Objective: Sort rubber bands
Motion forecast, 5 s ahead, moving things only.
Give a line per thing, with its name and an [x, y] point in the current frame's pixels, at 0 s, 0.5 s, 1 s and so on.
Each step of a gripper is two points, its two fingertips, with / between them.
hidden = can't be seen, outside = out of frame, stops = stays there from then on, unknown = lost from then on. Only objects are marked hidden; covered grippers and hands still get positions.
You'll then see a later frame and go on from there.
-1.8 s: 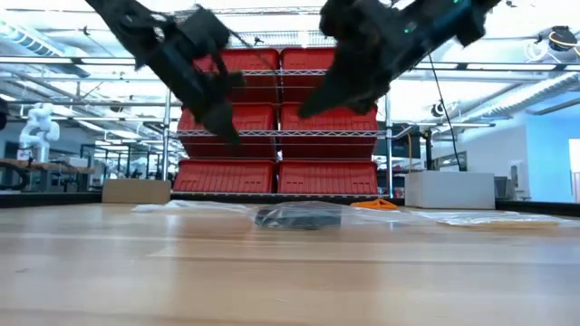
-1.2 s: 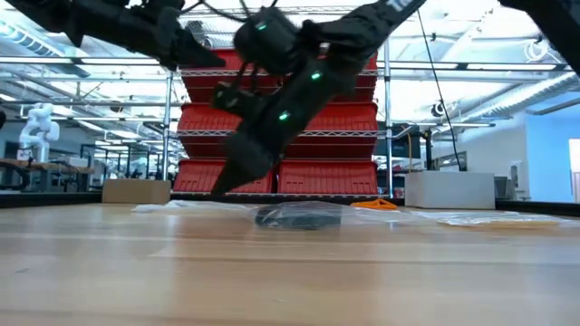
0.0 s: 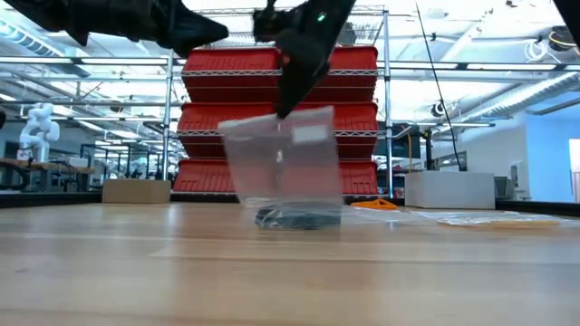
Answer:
clear zip bag with white label: [283, 158] [290, 95] [284, 89] [279, 85] [278, 92] [277, 96] [278, 97] [279, 107] [289, 110] [289, 109] [283, 112]
robot's left gripper: [227, 35]/[225, 31] [233, 40]/[227, 35] [236, 40]/[231, 35] [233, 33]/[233, 33] [233, 34]/[233, 34] [233, 43]/[233, 43] [233, 43]/[233, 43] [233, 44]/[233, 44] [234, 49]/[233, 49] [253, 54]/[249, 47] [252, 51]/[252, 51]
robot's right gripper: [280, 118]/[280, 118] [294, 47]/[294, 47] [289, 33]/[289, 33] [290, 34]/[290, 34] [284, 28]/[284, 29] [249, 24]/[253, 29] [241, 36]/[244, 39] [248, 45]/[248, 45] [261, 57]/[261, 57] [259, 46]/[259, 47] [260, 47]/[260, 47]

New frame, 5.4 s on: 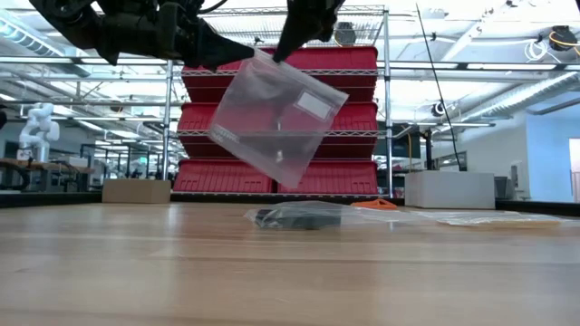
clear zip bag with white label: [276, 116] [276, 114] [279, 113] [284, 112] [283, 112] [284, 112] [282, 116] [266, 122] [256, 125] [267, 121] [272, 128]
robot's left gripper: [252, 53]/[252, 53] [253, 52]/[253, 52] [253, 51]/[253, 51] [253, 53]/[253, 53] [253, 53]/[253, 53] [252, 54]/[252, 54] [252, 56]/[252, 56] [250, 64]/[250, 64] [251, 63]/[251, 63] [250, 70]/[250, 70] [250, 71]/[250, 71]
robot's right gripper: [277, 60]/[277, 60] [326, 87]/[326, 87] [348, 89]/[348, 89] [315, 44]/[317, 48] [294, 48]/[294, 48] [293, 69]/[293, 69] [278, 84]/[278, 84] [273, 111]/[273, 111] [248, 94]/[254, 99] [266, 73]/[271, 80] [348, 103]/[355, 102]

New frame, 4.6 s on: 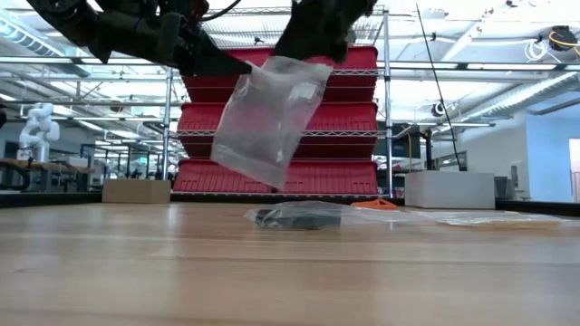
clear zip bag with white label: [270, 120] [273, 130] [274, 132] [273, 133] [271, 135] [270, 137] stops
orange rubber band: [368, 205] [368, 205] [368, 205] [368, 205] [369, 205] [371, 205] [371, 205] [366, 199] [339, 163] [307, 102] [295, 85]
robot's right gripper: [271, 59]/[277, 67] [363, 132]/[369, 130] [366, 184]/[374, 180] [365, 211]/[373, 204] [367, 209]/[368, 209] [342, 143]/[342, 143] [357, 192]/[366, 190] [359, 212]/[364, 210] [335, 154]/[335, 154] [302, 64]/[302, 64] [288, 84]/[288, 84]

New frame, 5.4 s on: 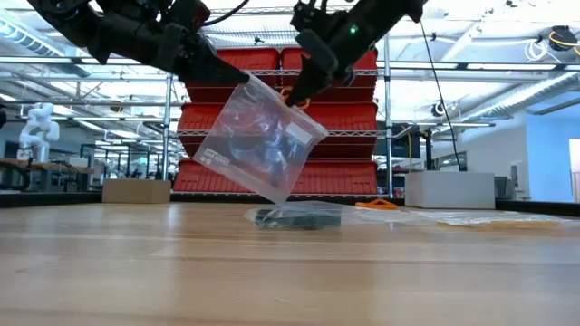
orange rubber band: [295, 98] [288, 99] [283, 94] [279, 89] [283, 83] [288, 78] [294, 79] [296, 83] [292, 97] [282, 96] [278, 98]
robot's right gripper: [287, 103]/[287, 103] [279, 97]/[279, 97] [273, 95]/[277, 98] [277, 91]/[283, 95] [288, 94]/[289, 94] [295, 75]/[295, 75] [299, 71]/[299, 71] [301, 75]/[301, 75] [293, 98]/[293, 98] [281, 99]/[281, 99] [277, 101]/[277, 101]

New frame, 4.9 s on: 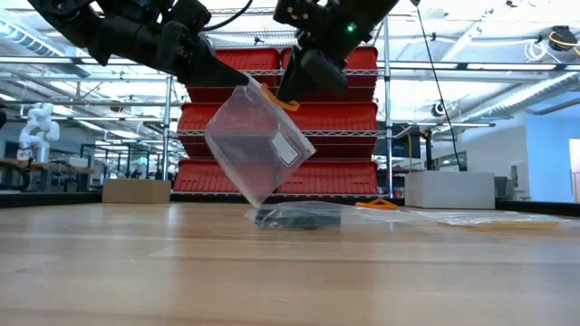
clear zip bag with white label: [258, 141] [247, 139] [239, 136] [223, 127] [220, 123] [206, 125] [239, 135] [268, 143] [270, 143] [286, 136] [308, 125]
orange rubber band: [279, 98] [273, 99] [266, 100] [256, 109] [253, 109] [236, 131] [274, 128] [306, 120] [308, 120] [310, 118] [316, 137]
robot's left gripper: [247, 82]/[247, 82] [247, 82]/[247, 82] [247, 82]/[247, 82] [246, 84]/[246, 84] [245, 86]/[245, 86] [245, 85]/[245, 85] [256, 88]/[256, 88] [259, 83]/[259, 83] [259, 82]/[259, 82] [259, 83]/[259, 83] [269, 79]/[269, 79]
robot's right gripper: [278, 100]/[278, 100] [271, 104]/[271, 104] [262, 104]/[262, 104] [253, 112]/[253, 112] [242, 102]/[242, 102] [233, 121]/[239, 124] [274, 91]/[280, 98] [350, 130]/[352, 136] [325, 150]/[329, 155] [317, 125]/[317, 125] [318, 99]/[318, 99]

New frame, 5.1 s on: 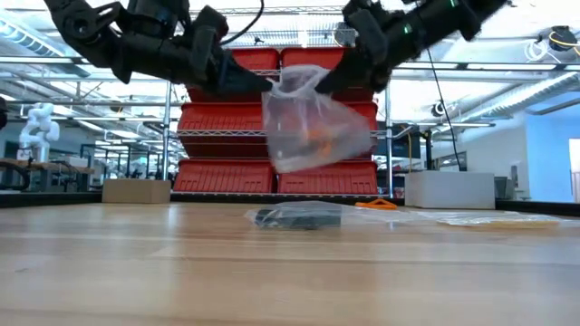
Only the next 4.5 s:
clear zip bag with white label: [313, 122] [297, 139] [287, 150] [287, 151] [286, 151] [285, 152] stops
orange rubber band: [317, 142] [299, 165] [288, 180] [288, 182] [287, 183] stops
orange rubber band: [382, 204] [382, 204] [382, 204] [382, 204] [378, 198] [370, 182] [351, 121] [318, 107] [308, 104] [303, 108]
robot's left gripper: [271, 86]/[271, 86] [267, 89]/[267, 89] [265, 96]/[265, 96] stops
robot's right gripper: [315, 92]/[315, 92] [327, 104]/[328, 105] [353, 117]/[359, 119] [387, 190]/[395, 189] [390, 218]/[396, 215] [384, 192]/[384, 192] [367, 122]/[367, 122] [332, 102]/[332, 102] [320, 103]/[320, 103] [318, 100]/[318, 100]

